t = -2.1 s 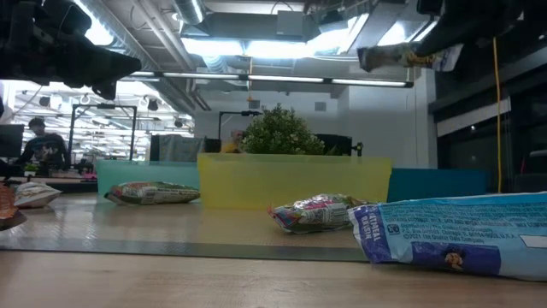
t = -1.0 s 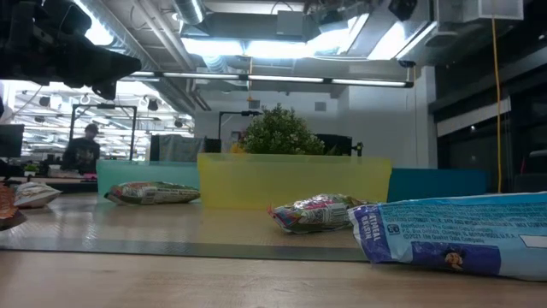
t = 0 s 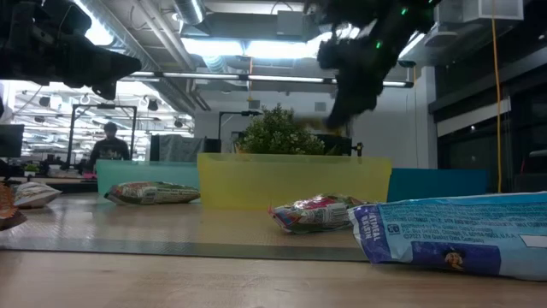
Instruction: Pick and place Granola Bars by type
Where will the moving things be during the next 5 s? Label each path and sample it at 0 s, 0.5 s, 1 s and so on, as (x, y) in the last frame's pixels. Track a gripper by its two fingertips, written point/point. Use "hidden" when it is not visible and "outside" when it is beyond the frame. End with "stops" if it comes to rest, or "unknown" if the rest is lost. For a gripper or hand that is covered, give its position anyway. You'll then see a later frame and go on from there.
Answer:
robot's right gripper: (328, 132)/(329, 134) (332, 171)/(333, 172) (333, 176)/(334, 176) (333, 175)/(334, 176) (334, 176)/(336, 177) (339, 138)/(340, 139) (375, 38)/(369, 49) outside/(406, 1) outside (474, 36)/(414, 65) (535, 112)/(429, 148)

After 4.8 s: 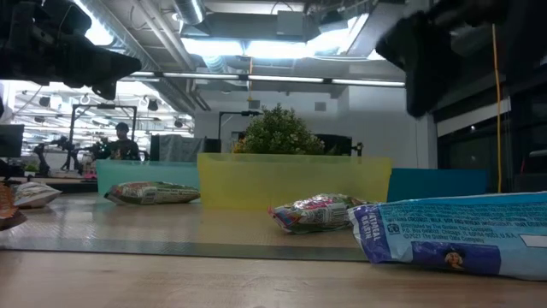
blue oatmeal raisin bar: (468, 235) (468, 235) (467, 235) (467, 234) (438, 118) (384, 84) (341, 41) (313, 50) (300, 104) (292, 154) hidden
robot's right gripper: (509, 84)/(416, 121) (544, 183)/(444, 196) outside/(483, 250) outside/(511, 254) (462, 129)/(457, 132) (413, 88)/(411, 91) (349, 45)/(349, 47) (325, 53)/(326, 55) (303, 99)/(303, 100) (306, 171)/(306, 171) (304, 174)/(304, 174)

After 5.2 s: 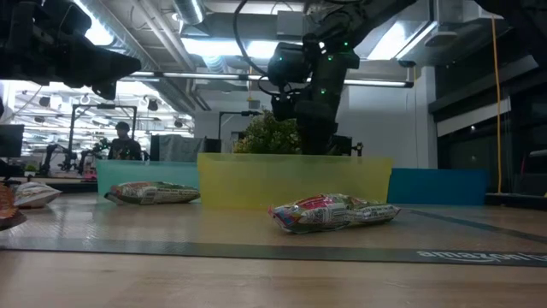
robot's left gripper: (141, 66)/(140, 65) (140, 65)/(140, 65) (140, 65)/(140, 65) (140, 65)/(140, 65) (141, 65)/(140, 65) (140, 65)/(140, 65) (141, 61)/(140, 61) (142, 44)/(141, 43) (151, 37)/(149, 35) outside outside
robot's right gripper: (304, 174)/(304, 174) (305, 173)/(306, 174) (314, 103)/(314, 106) (343, 10)/(343, 11) (344, 3)/(344, 4) (333, 20)/(333, 21) (346, 20)/(346, 21) (383, 14)/(382, 14) (387, 29)/(386, 30) (388, 27)/(387, 28) (386, 14)/(385, 15)

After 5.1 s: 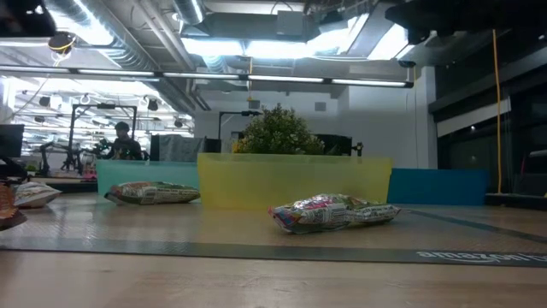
blue and orange granola bar: (5, 208) (5, 208) (5, 208) (5, 207) (2, 201) (53, 50) (168, 19) (250, 2) (279, 3) (292, 7) (297, 12)
robot's left gripper: outside outside outside outside outside (42, 79)/(38, 76) (192, 23)/(192, 22) outside outside (303, 6)/(303, 6) (312, 13)/(312, 12)
robot's right gripper: (386, 13)/(385, 14) (385, 8)/(385, 8) (385, 8)/(385, 9) (385, 8)/(385, 9) (385, 8)/(385, 9) (385, 10)/(385, 11) (386, 12)/(385, 13) (373, 21)/(373, 21) outside/(345, 6) outside outside

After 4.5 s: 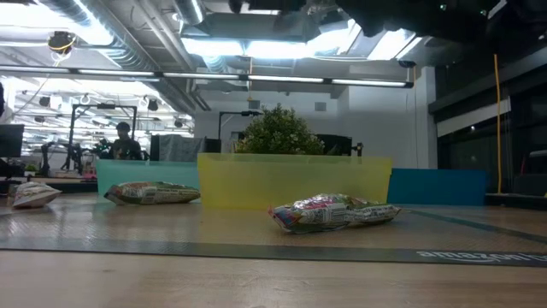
blue and orange granola bar: (292, 7) (297, 12) (303, 17) (305, 18) (319, 23) (351, 37) (367, 44) (372, 46) (373, 50) (373, 57) (373, 55)
robot's left gripper: (303, 6)/(303, 6) (312, 13)/(312, 12) (313, 11)/(314, 11) (314, 14)/(315, 13) outside (212, 46)/(210, 37) (202, 69)/(197, 68) (212, 54)/(211, 61) outside/(208, 7) outside outside
robot's right gripper: outside outside outside outside outside (334, 27)/(334, 29) (358, 27)/(358, 30) (359, 28)/(358, 31) (358, 31)/(358, 33) (359, 48)/(360, 48) (357, 49)/(358, 49)

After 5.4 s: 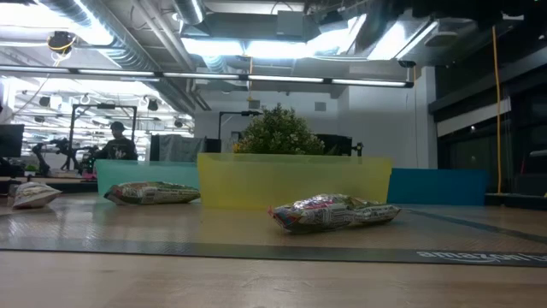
blue and orange granola bar: (376, 21) (385, 5) (394, 1) (395, 2) (379, 14) (362, 25) (347, 24) (332, 14) (324, 9) (320, 6) (315, 3)
robot's left gripper: outside outside outside outside outside (206, 12)/(209, 16) (246, 14)/(252, 17) (272, 19)/(278, 18) (278, 15)/(281, 10) (281, 12)/(282, 3) (281, 12)/(282, 4)

